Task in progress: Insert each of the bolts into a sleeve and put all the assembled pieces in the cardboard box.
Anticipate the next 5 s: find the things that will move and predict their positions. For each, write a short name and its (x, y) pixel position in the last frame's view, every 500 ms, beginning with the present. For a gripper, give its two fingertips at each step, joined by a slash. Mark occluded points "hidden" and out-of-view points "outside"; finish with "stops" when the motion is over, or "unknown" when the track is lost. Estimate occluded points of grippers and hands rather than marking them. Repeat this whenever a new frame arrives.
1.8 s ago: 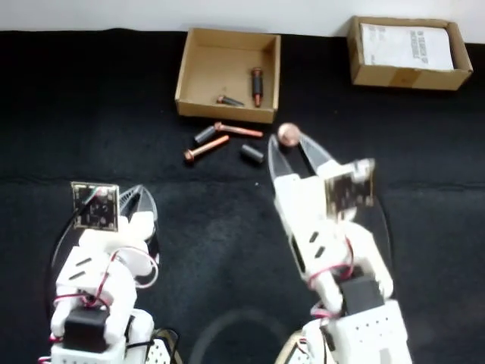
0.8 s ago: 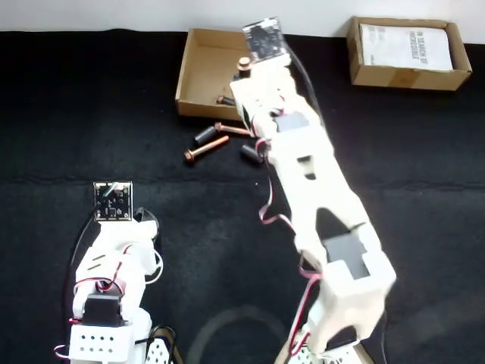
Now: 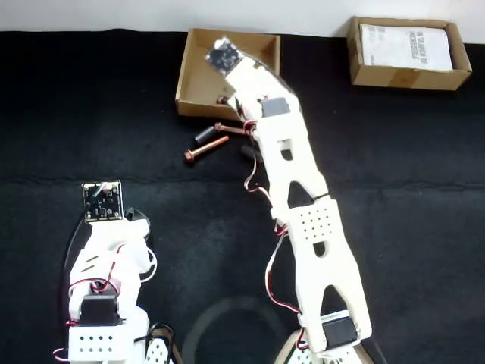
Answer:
left gripper: (129, 209)/(133, 209) (129, 209)/(133, 209) (129, 209)/(133, 209) (129, 209)/(133, 209) (127, 209)/(130, 209) (124, 210)/(127, 210) (124, 210)/(127, 210) (124, 210)/(127, 210) (124, 213)/(127, 213) (124, 238)/(127, 237) (115, 233)/(122, 231)
right gripper: (236, 102)/(246, 91) (236, 102)/(252, 86) (249, 106)/(268, 96) (239, 142)/(258, 129) (239, 160)/(257, 145) (246, 163)/(262, 147) (249, 162)/(261, 147) (247, 160)/(258, 148) (252, 153)/(262, 142) (288, 121)/(301, 112) (338, 147)/(354, 142)

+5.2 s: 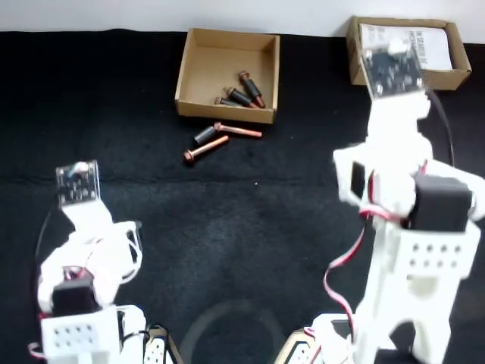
black sleeve: hidden (374, 211) (379, 217) (384, 223) (382, 224) (380, 226) (379, 226) (380, 219) (382, 209) (379, 205) (378, 207)
copper bolt: (206, 149) (206, 149) hidden hidden (204, 146) (203, 142) (185, 142) (158, 145) (131, 166) (141, 195) (156, 202)
left gripper: (111, 227)/(120, 225) (140, 200)/(164, 193) (170, 180)/(199, 173) (193, 165)/(223, 156) (190, 159)/(216, 144) (190, 157)/(215, 136) (178, 145)/(193, 136) (153, 150)/(167, 145) (125, 169)/(140, 166) (134, 195)/(148, 194) (143, 200)/(169, 197)
right gripper: (360, 164)/(376, 160) (365, 200)/(383, 197) (369, 214)/(390, 212) (373, 221)/(394, 219) (371, 223)/(391, 220) (369, 226)/(389, 223) (368, 226)/(388, 223) (369, 218)/(389, 215) (372, 204)/(390, 202) (369, 200)/(388, 198) (368, 200)/(387, 198)

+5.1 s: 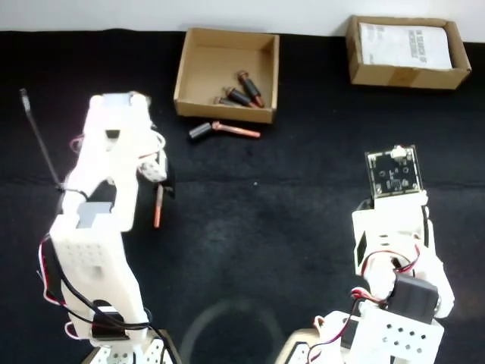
black sleeve: (378, 207) (378, 207) (379, 204) (350, 206) (315, 184) (274, 174) (227, 185) (221, 213) (224, 210) (230, 206) (235, 206)
copper bolt: (158, 202) (158, 202) (157, 201) (148, 192) (132, 153) (116, 130) (132, 156) (173, 149) (198, 153) (218, 160) (227, 167)
left gripper: (144, 199)/(174, 196) (146, 189)/(172, 187) (150, 187)/(165, 187) (143, 178)/(155, 179) (125, 137)/(139, 137) (106, 111)/(123, 110) (121, 145)/(142, 145) (155, 129)/(178, 134) (183, 134)/(203, 139) (205, 140)/(225, 146) (214, 148)/(234, 154)
right gripper: (368, 200)/(386, 198) (368, 199)/(387, 197) (369, 194)/(388, 192) (340, 200)/(359, 197) (304, 179)/(324, 177) (261, 169)/(283, 166) (213, 182)/(236, 173) (208, 212)/(228, 202) (211, 209)/(232, 199) (217, 205)/(238, 195) (222, 204)/(241, 194)

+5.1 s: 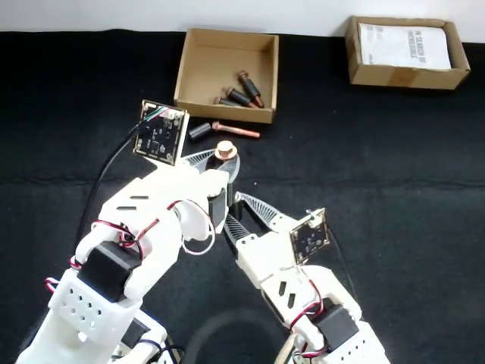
black sleeve: (236, 206) (239, 204) (240, 203) (252, 196) (265, 168) (256, 127) (235, 89) (241, 64) hidden hidden hidden
copper bolt: (229, 168) (236, 182) (239, 196) (252, 195) (265, 166) (256, 125) (236, 89) (241, 66) hidden hidden hidden
left gripper: (216, 150)/(236, 155) (226, 166)/(246, 173) (230, 186)/(257, 199) (214, 196)/(252, 214) (163, 197)/(203, 206) (108, 203)/(149, 200) (100, 208)/(133, 197) (96, 206)/(125, 190) (91, 206)/(117, 187) (86, 208)/(110, 189) (86, 211)/(111, 192)
right gripper: (224, 203)/(242, 193) (228, 201)/(247, 192) (229, 201)/(249, 191) (241, 191)/(262, 184) (251, 159)/(276, 156) (242, 119)/(267, 116) (224, 87)/(246, 83) (231, 64)/(251, 60) (235, 75)/(249, 68) (230, 93)/(242, 81) (227, 93)/(245, 80)

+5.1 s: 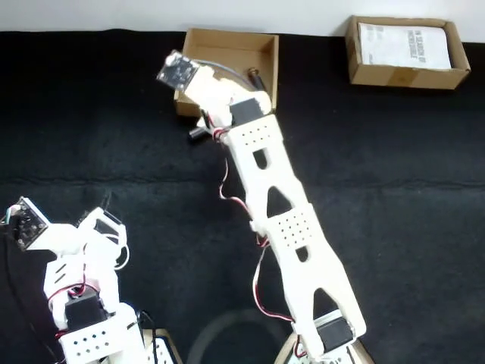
left gripper: (86, 211)/(111, 192) (109, 209)/(136, 194) (102, 180)/(129, 168) (102, 166)/(127, 154) (114, 174)/(135, 158) (120, 178)/(139, 161) (119, 179)/(138, 161) (119, 179)/(137, 162) (118, 179)/(136, 162) (118, 179)/(136, 162) (144, 170)/(162, 152)
right gripper: (227, 93)/(246, 80) (230, 104)/(249, 89) (216, 133)/(236, 117) (217, 148)/(236, 131) (223, 150)/(241, 133) (221, 149)/(235, 131) (208, 143)/(213, 124) (207, 132)/(209, 114) (214, 119)/(218, 103) (221, 105)/(227, 92) (282, 133)/(293, 124)

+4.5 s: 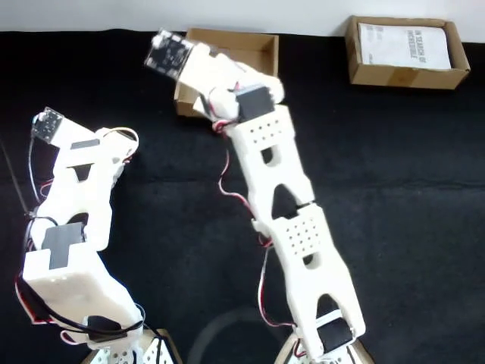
black sleeve: hidden hidden hidden hidden (391, 220) (386, 228) (386, 229) (383, 230) (382, 229) hidden hidden
copper bolt: (236, 130) (236, 130) (236, 130) (236, 130) (236, 130) (243, 139) (257, 165) (274, 178) (272, 176) (263, 162) (254, 149)
left gripper: (118, 179)/(136, 162) (144, 170)/(162, 152) (169, 161)/(189, 143) (195, 152)/(216, 134) (208, 139)/(226, 120) (221, 140)/(235, 126) (243, 155)/(257, 148) (265, 167)/(284, 165) (263, 165)/(293, 166) (257, 151)/(279, 153) (252, 136)/(265, 140)
right gripper: (221, 105)/(227, 92) (282, 133)/(293, 124) (343, 161)/(358, 156) (405, 188)/(424, 188) (381, 213)/(401, 213) (377, 221)/(396, 220) (377, 221)/(396, 220) (375, 223)/(394, 221) (373, 220)/(392, 218) (371, 209)/(390, 207) (369, 197)/(388, 196)

